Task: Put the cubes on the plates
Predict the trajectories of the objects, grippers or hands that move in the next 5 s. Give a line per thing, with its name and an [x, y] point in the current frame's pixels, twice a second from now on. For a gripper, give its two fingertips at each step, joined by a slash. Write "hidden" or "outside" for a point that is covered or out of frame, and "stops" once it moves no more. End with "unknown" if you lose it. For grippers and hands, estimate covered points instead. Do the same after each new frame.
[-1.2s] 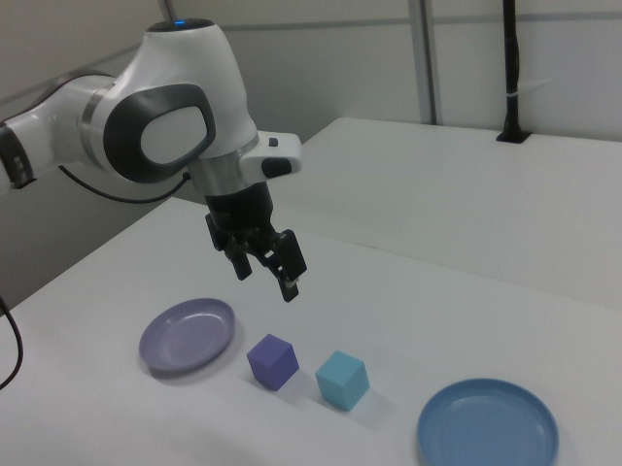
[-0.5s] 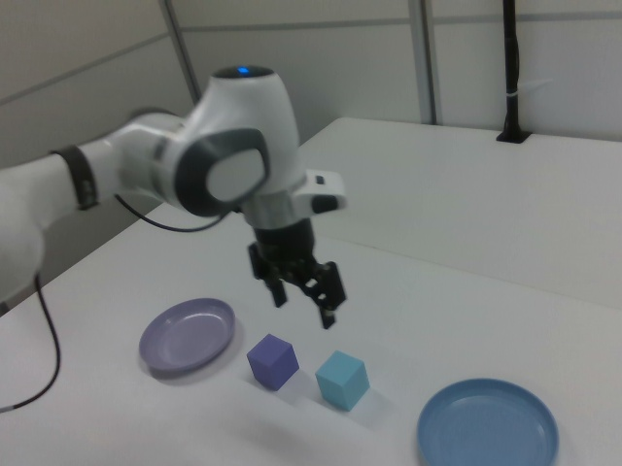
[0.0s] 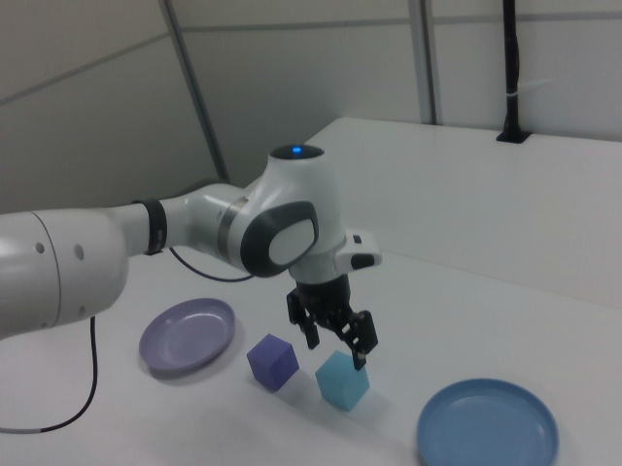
light blue cube: [342, 381] [342, 381] [370, 389] [420, 403] [470, 417] [474, 412] [467, 401] [464, 396] stops
purple cube: [273, 362] [273, 362] [273, 362] [273, 362] [273, 362] [273, 362] [273, 362] [271, 358] [267, 351] [263, 344] [226, 330]
gripper: [359, 367]/[316, 349] [360, 394]/[323, 375] [360, 390]/[337, 377] [434, 370]/[409, 352] [498, 436]/[472, 412] [494, 416]/[456, 381] [369, 330]/[338, 307] [300, 345]/[269, 329] [282, 366]/[250, 355] [281, 375]/[260, 368] [223, 321]/[201, 316]

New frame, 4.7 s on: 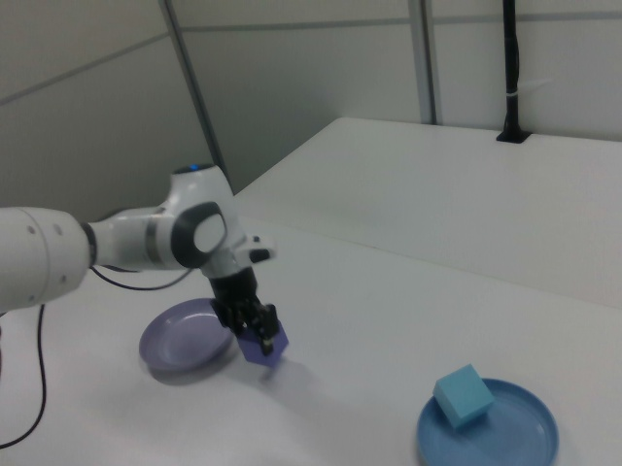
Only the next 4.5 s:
purple cube: [261, 341] [199, 321] [174, 323] [175, 342] stops
gripper: [269, 355]/[248, 349] [197, 317]/[175, 314] [176, 329]/[151, 330] [168, 288]/[136, 288] [208, 268]/[174, 260] [267, 301]/[234, 279] [280, 290]/[246, 271] [293, 298]/[258, 280] [300, 298]/[262, 281] [300, 296]/[260, 281]

